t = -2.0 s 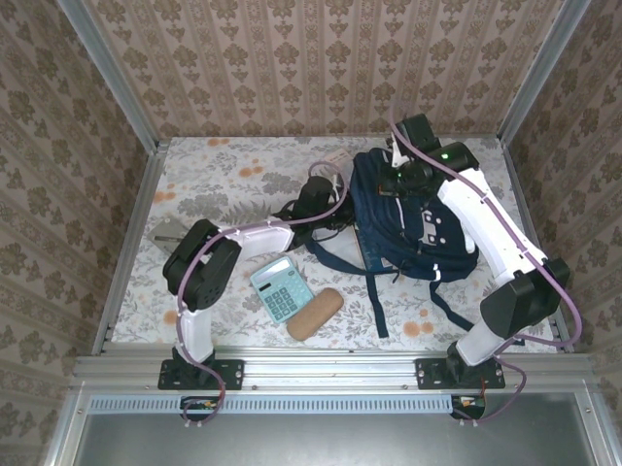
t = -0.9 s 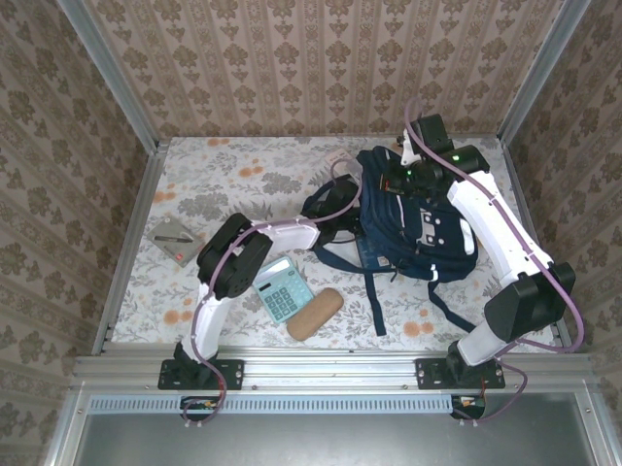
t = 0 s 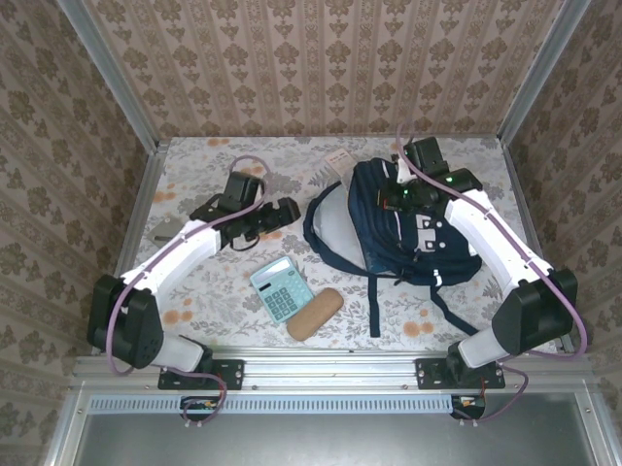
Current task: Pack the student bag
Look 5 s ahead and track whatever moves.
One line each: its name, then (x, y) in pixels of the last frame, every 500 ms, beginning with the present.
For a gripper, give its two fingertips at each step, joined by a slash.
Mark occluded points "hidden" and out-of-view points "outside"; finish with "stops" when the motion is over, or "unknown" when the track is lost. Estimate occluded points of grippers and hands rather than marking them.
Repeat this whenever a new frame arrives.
light blue calculator: (282, 289) (282, 289) (282, 289) (282, 289) (282, 289) (283, 289) (285, 285) (289, 279) (295, 273) (302, 270) (302, 270)
robot's left gripper: (267, 227)/(295, 214) (259, 254)/(282, 244) (281, 234)/(301, 228) (254, 255)/(274, 246) (244, 282)/(261, 269) (254, 286)/(268, 275) (260, 280)/(272, 271) (262, 273)/(269, 269) (264, 269)/(270, 266) (266, 264)/(271, 262) (265, 269)/(275, 265)
robot's right gripper: (384, 199)/(384, 199) (381, 205)/(381, 205) (377, 208)/(378, 208) (329, 241)/(344, 236) (297, 279)/(313, 273) (287, 275)/(304, 272) (286, 274)/(301, 273) (288, 267)/(303, 267) (291, 264)/(308, 264) (316, 229)/(337, 224) (317, 243)/(336, 236)

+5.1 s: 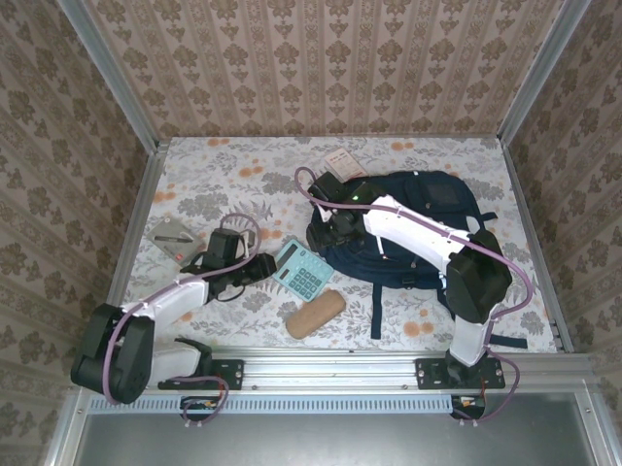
navy blue backpack: (401, 230) (401, 230) (401, 230) (401, 230) (401, 230) (399, 228) (391, 224) (391, 224) (391, 225) (387, 225) (384, 224)
light blue calculator: (302, 270) (303, 267) (300, 265) (297, 265) (294, 259) (299, 225) (348, 220) hidden hidden hidden hidden
dark blue book: hidden hidden hidden hidden hidden (391, 243) (381, 240) (379, 240) (378, 240) (375, 240) (372, 240)
robot's left gripper: (266, 268)/(275, 265) (272, 266)/(275, 265) (271, 261)/(272, 261) (268, 262)/(270, 262) (266, 256)/(268, 255) (268, 225)/(269, 224) (316, 214)/(317, 213) (360, 205)/(362, 205) (356, 211)/(378, 207) (302, 222)/(330, 224) (289, 255)/(315, 265)
robot's right gripper: (317, 243)/(337, 237) (318, 245)/(338, 238) (330, 230)/(351, 223) (347, 225)/(364, 218) (359, 218)/(359, 218) (369, 198)/(369, 198) (375, 186)/(375, 186) stops

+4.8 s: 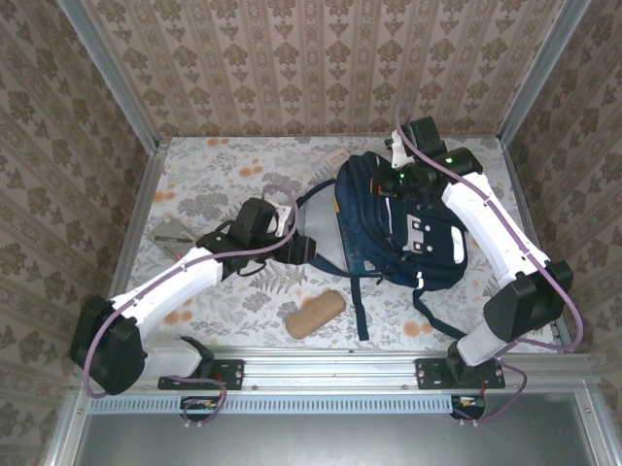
brown glasses case: (315, 314) (315, 314) (315, 314) (312, 311) (303, 256) (317, 240) (325, 230) stops
robot's left gripper: (286, 242)/(313, 248) (300, 280)/(325, 296) (308, 304)/(329, 324) (308, 302)/(322, 315) (298, 253)/(316, 259) (313, 224)/(330, 220) (307, 221)/(335, 214) (290, 213)/(306, 209) (211, 228)/(238, 211) (168, 253)/(195, 232) (172, 259)/(198, 240)

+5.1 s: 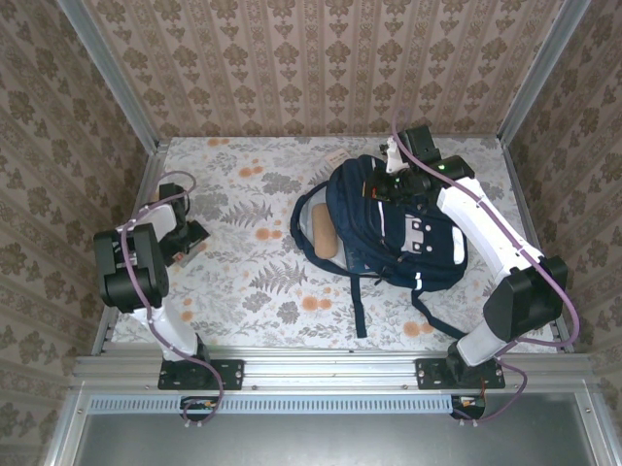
navy blue backpack: (383, 225) (383, 225) (384, 224) (384, 224) (384, 223) (382, 220) (381, 216) (379, 213) (369, 217) (358, 222) (349, 224)
brown glasses case: (325, 230) (325, 230) (325, 230) (325, 231) (325, 232) (325, 228) (326, 224) (327, 219) (331, 235) (336, 251) (340, 263)
flat grey box: (177, 242) (197, 228) (276, 218) (312, 223) (349, 228) (354, 231) (359, 234) (364, 237) (368, 237) (371, 236) (374, 236)
white printed stationery pack: (354, 175) (354, 175) (354, 175) (354, 175) (354, 175) hidden hidden hidden hidden hidden (327, 167)
dark blue book: (372, 240) (372, 240) (372, 240) (372, 240) (372, 240) (371, 238) (370, 235) (369, 233) (366, 233) (363, 234) (361, 234)
flat yellow pack: hidden hidden hidden hidden hidden hidden hidden (350, 209) (345, 218) (341, 227) (337, 234)
robot's left gripper: (174, 259)/(198, 242) (197, 243)/(217, 231) (271, 231)/(295, 225) (330, 235)/(357, 233) (320, 227)/(354, 223) (289, 225)/(308, 222) (296, 235)/(296, 235) (300, 216)/(300, 216) (273, 226)/(273, 226) (328, 255)/(341, 256) (315, 212)/(341, 209)
robot's right gripper: (365, 193)/(365, 193) (366, 193)/(366, 193) (369, 191)/(369, 191) (372, 189)/(372, 189) (372, 189)/(372, 189) (372, 190)/(372, 190) (374, 189)/(374, 189) (369, 169)/(369, 169) (304, 158)/(304, 158) (323, 169)/(343, 170) (372, 205)/(394, 211)

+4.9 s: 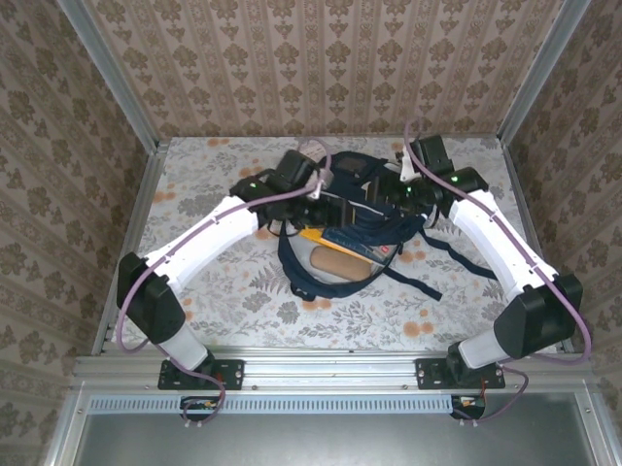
navy blue backpack: (350, 225) (347, 220) (346, 218) (353, 219) (371, 217) (380, 215) stops
white printed stationery pack: (327, 167) (327, 167) (327, 167) (329, 168) (332, 170) (332, 170) (328, 175) (298, 204) (248, 242) (252, 249) (260, 248)
robot's left gripper: (323, 221)/(350, 220) (290, 191)/(309, 187) (289, 176)/(311, 171) (302, 199)/(319, 194) (325, 200)/(345, 194) (320, 150)/(326, 148) (317, 170)/(323, 167) (264, 205)/(270, 202) (262, 249)/(275, 243) (244, 228)/(260, 224) (241, 242)/(257, 238)
robot's right gripper: (371, 196)/(393, 201) (381, 233)/(402, 239) (388, 235)/(411, 244) (385, 237)/(408, 246) (421, 221)/(444, 232) (414, 207)/(437, 217) (406, 209)/(430, 221) (399, 208)/(424, 220) (385, 209)/(409, 219) (379, 219)/(403, 228) (379, 219)/(404, 228)

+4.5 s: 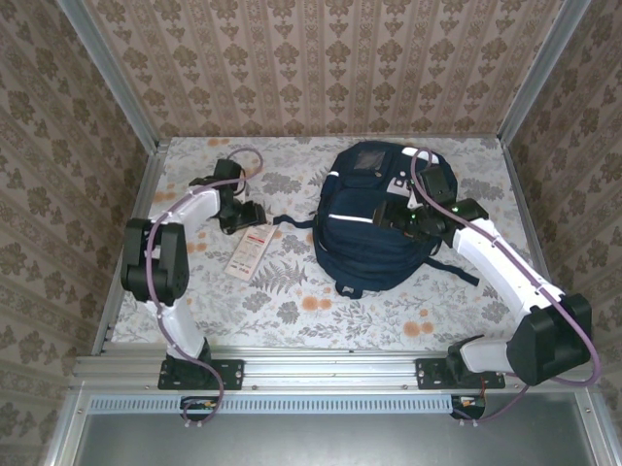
white printed stationery pack: (252, 249) (260, 248) (267, 247) (269, 242) (266, 238) (268, 237) (293, 237) (325, 236) hidden hidden hidden
robot's left gripper: (244, 228)/(261, 223) (240, 242)/(256, 237) (258, 245)/(262, 245) (261, 237)/(262, 237) (255, 231)/(255, 231) (255, 236)/(255, 236) (282, 234)/(282, 234) (322, 232)/(322, 232) (337, 209)/(337, 209) (314, 214)/(334, 202) (281, 211)/(301, 198)
robot's right gripper: (379, 219)/(403, 228) (379, 219)/(404, 228) (378, 220)/(402, 229) (362, 219)/(386, 220) (354, 241)/(375, 224) (365, 235)/(365, 235) (368, 191)/(368, 191) (360, 185)/(360, 185) (358, 187)/(358, 187) (362, 187)/(363, 186) (360, 208)/(381, 202)

